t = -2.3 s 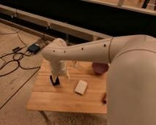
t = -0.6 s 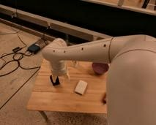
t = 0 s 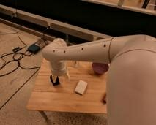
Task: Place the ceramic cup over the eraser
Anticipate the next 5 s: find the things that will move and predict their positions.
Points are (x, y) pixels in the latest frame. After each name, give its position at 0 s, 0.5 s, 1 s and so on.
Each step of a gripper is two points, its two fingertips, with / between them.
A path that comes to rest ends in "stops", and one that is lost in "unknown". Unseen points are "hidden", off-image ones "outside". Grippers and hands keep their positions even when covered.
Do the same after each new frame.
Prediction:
white ceramic cup: hidden (54, 63) (54, 63) (54, 63) (54, 63) (54, 63) (54, 63) (54, 63) (54, 63) (54, 63) (53, 60)
robot's right gripper: (54, 84)/(69, 82) (54, 81)/(69, 79) (54, 74)/(68, 71) (51, 71)/(64, 67) (50, 68)/(61, 64) (47, 67)/(58, 63) (45, 66)/(56, 61) (45, 65)/(54, 59) (46, 64)/(54, 59) (49, 63)/(51, 61) (50, 60)/(50, 60)

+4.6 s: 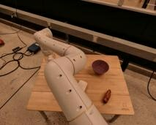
white ceramic cup: (53, 63) (52, 60) (52, 58) (51, 60) (52, 65) (53, 70) (53, 75) (53, 77) (53, 80) (54, 80) (55, 80)
robot's right gripper: (50, 62)/(51, 61) (50, 59)/(50, 59) (49, 57)/(50, 56) (50, 59)/(51, 59) (50, 64)/(51, 63) (50, 69)/(51, 69) (52, 73)/(53, 72) (51, 74)/(52, 74) (51, 77)/(52, 77) (52, 77)/(53, 77) (53, 78)/(55, 77)

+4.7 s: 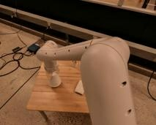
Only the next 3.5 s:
robot's right gripper: (53, 77)/(54, 77) (52, 79)/(57, 76) (50, 83)/(61, 75) (50, 83)/(61, 75) (49, 83)/(61, 75) (49, 79)/(62, 71) (52, 78)/(65, 71) (51, 78)/(65, 71)

